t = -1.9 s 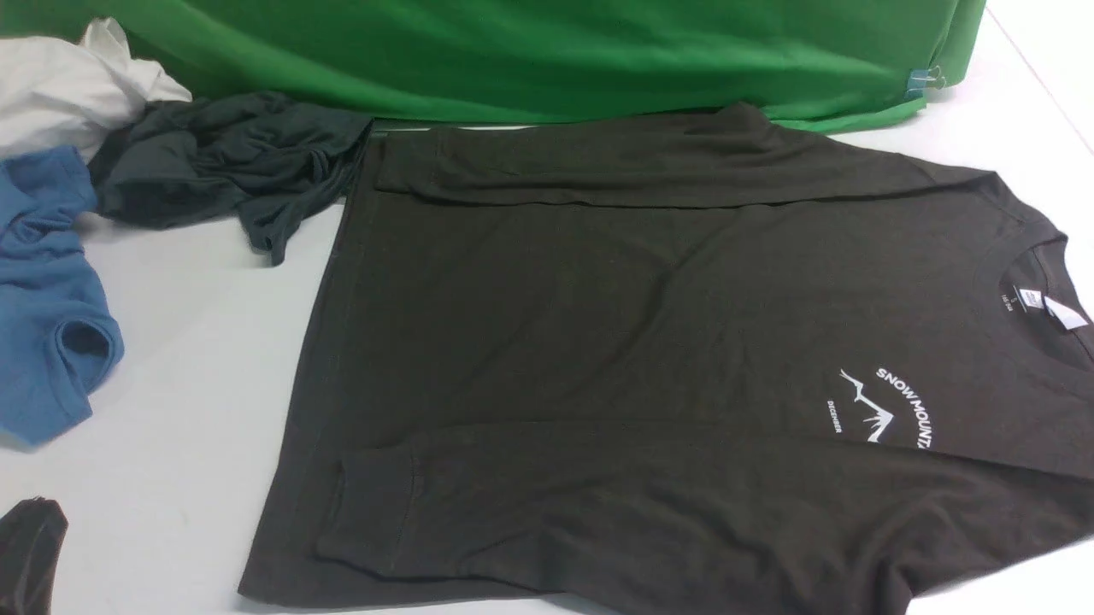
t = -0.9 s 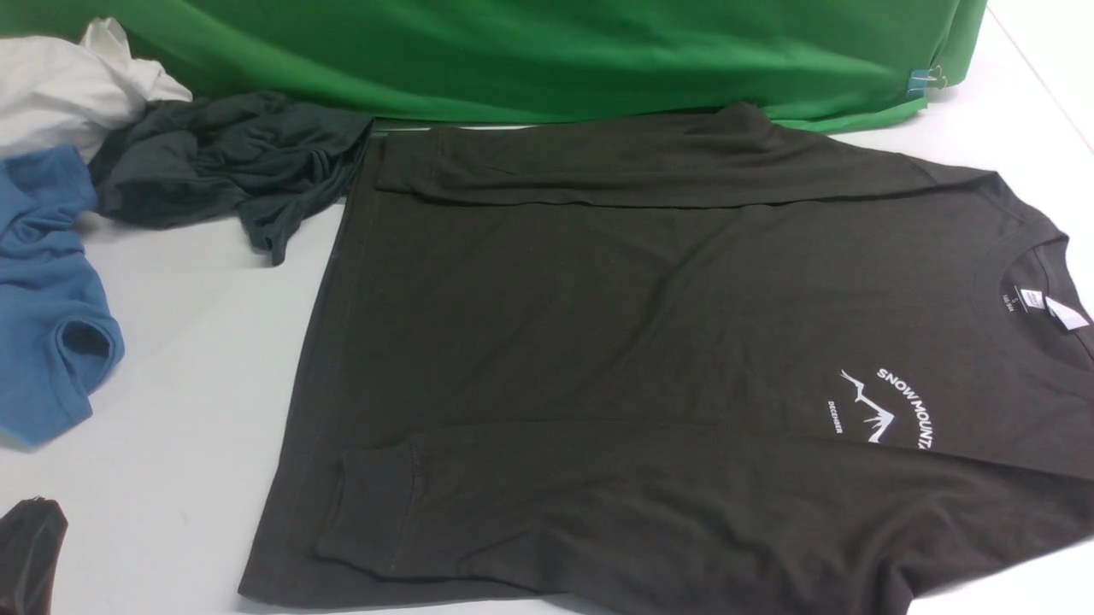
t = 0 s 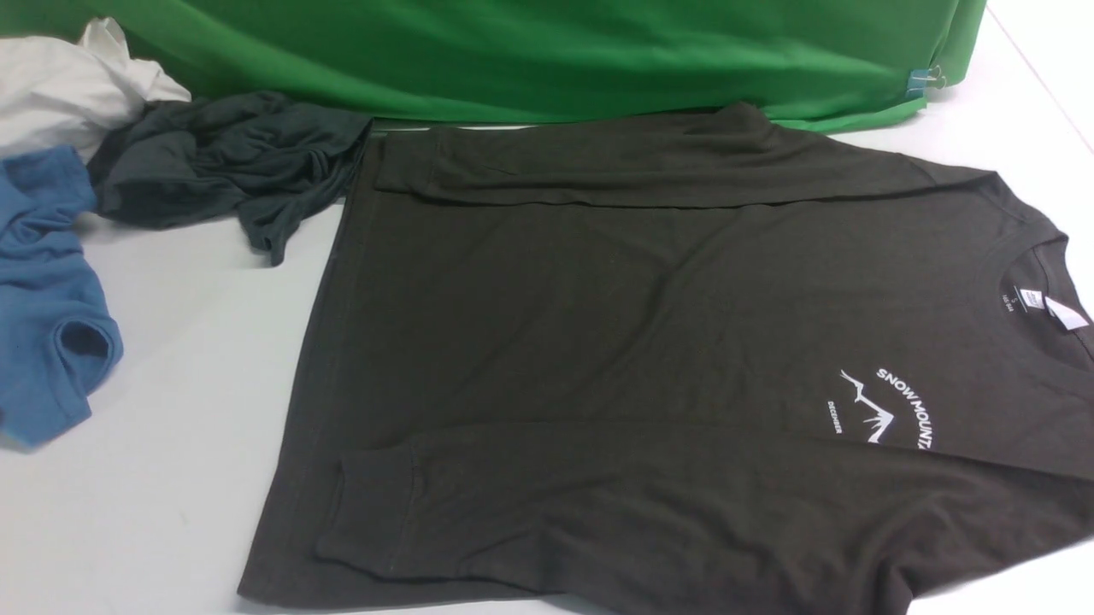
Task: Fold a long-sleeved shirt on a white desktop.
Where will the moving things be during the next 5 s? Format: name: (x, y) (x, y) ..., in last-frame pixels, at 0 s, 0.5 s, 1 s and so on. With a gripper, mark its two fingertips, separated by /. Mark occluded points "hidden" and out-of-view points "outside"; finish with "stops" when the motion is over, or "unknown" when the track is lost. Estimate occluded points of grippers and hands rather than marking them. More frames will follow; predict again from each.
robot's left gripper: outside (258, 458)/(261, 459) (365, 490)/(367, 492) (363, 469)/(365, 470) (367, 472)/(370, 474) (337, 447)/(371, 473) (338, 420)/(371, 449) (348, 442)/(379, 468) (363, 461)/(370, 467) (364, 421)/(369, 425) (367, 357)/(372, 361)

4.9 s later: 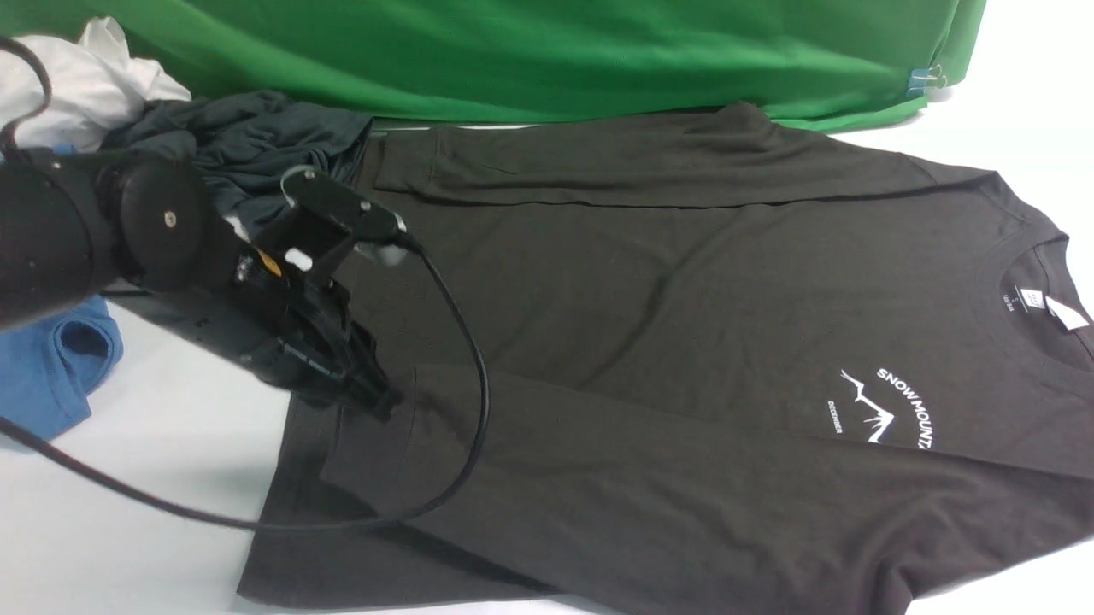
robot's left gripper: (365, 381)/(370, 385) (377, 303)/(383, 307) (380, 277)/(385, 281) (380, 267)/(404, 286) (386, 213)/(402, 223) (365, 156)/(374, 171) (398, 153)/(408, 195) (411, 167)/(418, 196) (425, 182)/(426, 184) (394, 191)/(395, 193) (409, 212)/(410, 215)
robot's right gripper: outside outside outside outside outside outside (1031, 126)/(1072, 91) (991, 150)/(1031, 116) (991, 182)/(1028, 150) (992, 208)/(1028, 176) (995, 251)/(1030, 217)

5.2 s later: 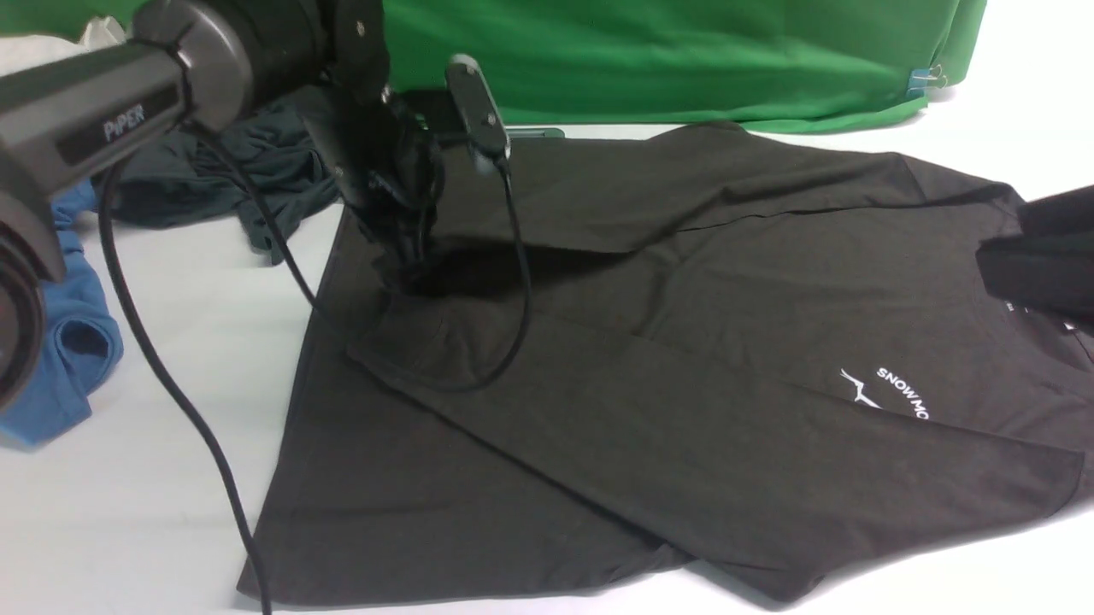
robot's left gripper: (412, 247)/(413, 249) (379, 271)/(383, 285) (406, 201)/(424, 224) (433, 359)/(434, 361) (376, 391)/(378, 394) (380, 393)/(382, 396) (380, 395)/(382, 397) (371, 414)/(373, 416) (336, 508)/(338, 511) (314, 602)/(315, 605) (288, 579)/outside
robot's right gripper: (997, 266)/(1032, 232) (1001, 282)/(1034, 248) (925, 304)/(959, 280) (882, 232)/(907, 215) (837, 209)/(865, 176) (842, 213)/(861, 188) (858, 195)/(860, 193) (873, 193)/(881, 181) (946, 160)/(961, 149) (977, 324)/(990, 317) (1027, 463)/(1049, 441)

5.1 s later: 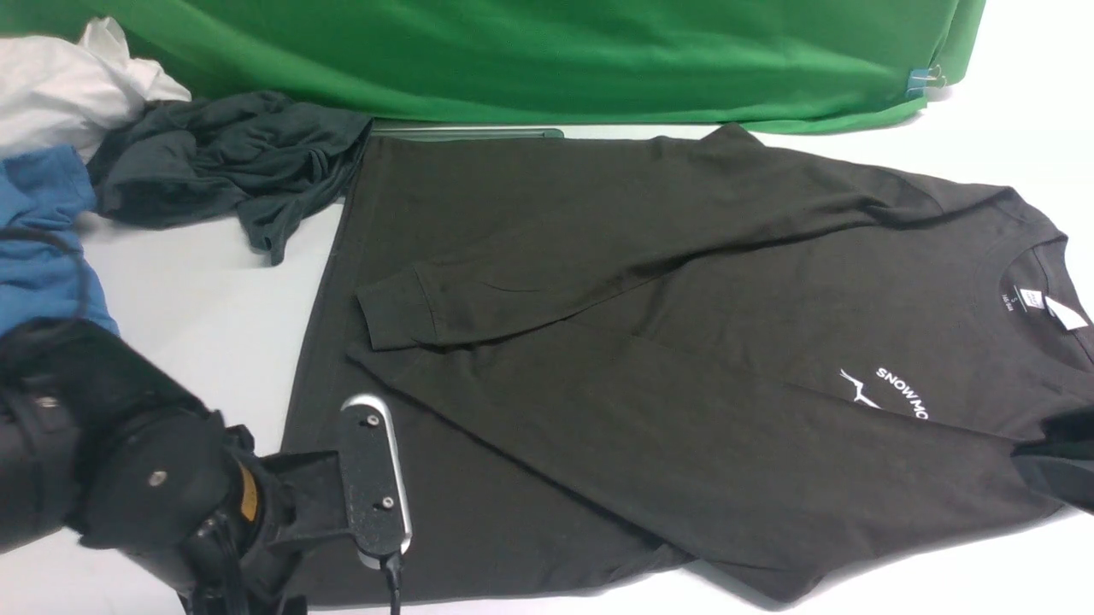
black long-sleeved shirt: (670, 364) (671, 364) (673, 364) (673, 368) (667, 397) (667, 400) (666, 401) (659, 400) (630, 317) (637, 292) (646, 274)
robot's left gripper: (283, 570)/outside (284, 566)/outside (287, 552)/(272, 602) (299, 548)/(299, 556) (266, 584)/(269, 593) (264, 571)/(267, 579) (259, 575)/(262, 584) (259, 545)/(264, 552) (227, 332)/(234, 335) (243, 238)/(249, 240) (274, 207)/(279, 209)
robot's right gripper: (1032, 465)/(1054, 442) (1032, 466)/(1057, 440) (1026, 452)/(1053, 425) (1018, 446)/(1049, 415) (937, 563)/(956, 489) (1020, 566)/(1027, 492) (1049, 546)/(1049, 527) (1065, 493)/(1065, 489) (940, 262)/(941, 260) (926, 174)/(928, 172) (886, 157)/(889, 154)

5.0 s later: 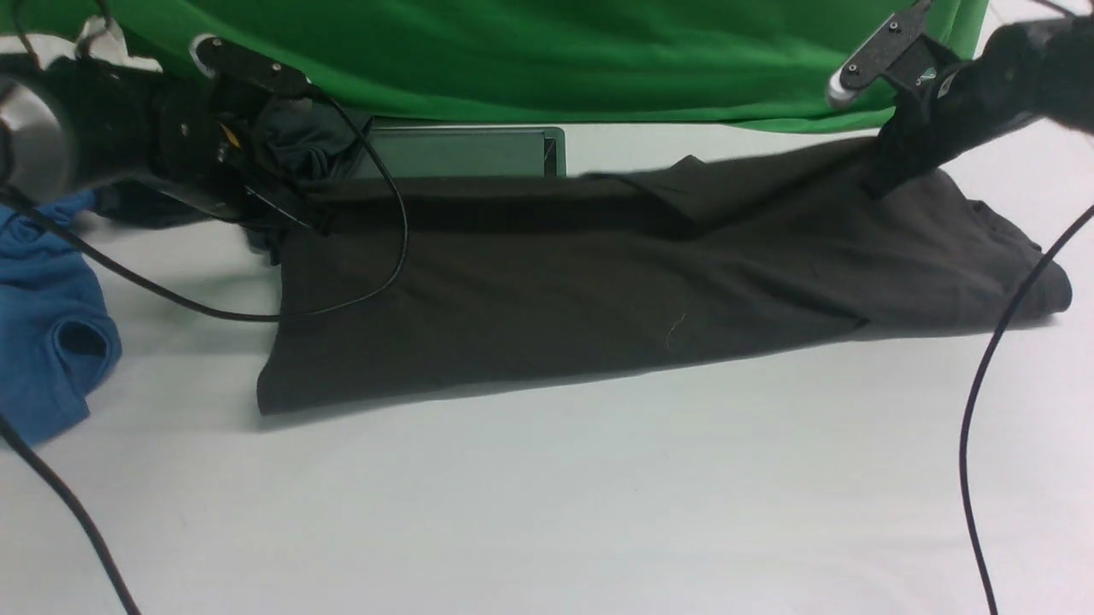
black long-sleeved shirt: (646, 273) (644, 275) (643, 275) (643, 272) (643, 270) (643, 270) (646, 271) (687, 279) (824, 292) (759, 273) (714, 287)
robot's left gripper: (277, 206)/(282, 208) (262, 171)/(299, 188) (402, 262)/(404, 263) (435, 351)/(437, 352) (416, 305)/(418, 306) (469, 311)/(471, 313) (480, 321)/(482, 323) (422, 336)/(424, 338) (356, 302)/(358, 304) (342, 288)/(344, 290) (342, 284)/(345, 286)
robot's right gripper: (883, 158)/(889, 153) (848, 148)/(878, 129) (721, 247)/(723, 246) (723, 145)/(724, 144) (911, 70)/(920, 68) (999, 211)/(1071, 216) (935, 249)/(995, 252) (1082, 226)/(1092, 227) outside (820, 50)/(829, 51) (645, 136)/(653, 136)

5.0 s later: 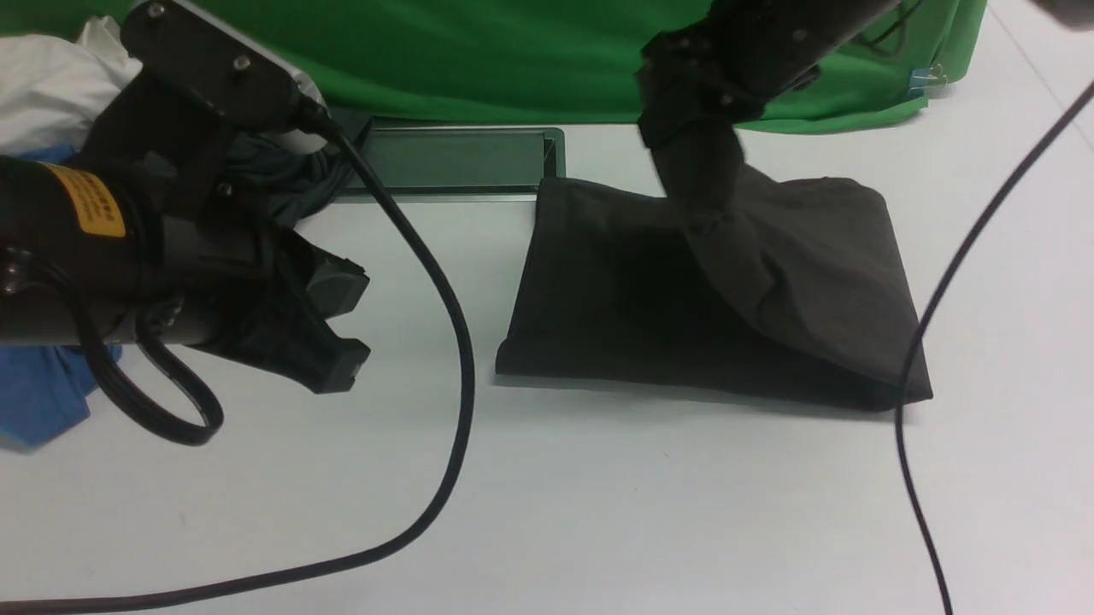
robot's left gripper: (342, 284)/(345, 286) (343, 284)/(345, 286) (460, 209)/(463, 210) (522, 318)/(524, 319) (449, 272)/(451, 274) (340, 290)/(343, 292) (148, 377)/(152, 379) (138, 457)/(141, 460) (145, 466)/(148, 469) stops
robot's right gripper: (645, 136)/(653, 136) (577, 102)/(634, 114) (857, 181)/(860, 180) (859, 258)/(860, 258) (859, 189)/(885, 186) (816, 227)/(839, 227) (897, 155)/(918, 152) outside outside outside outside

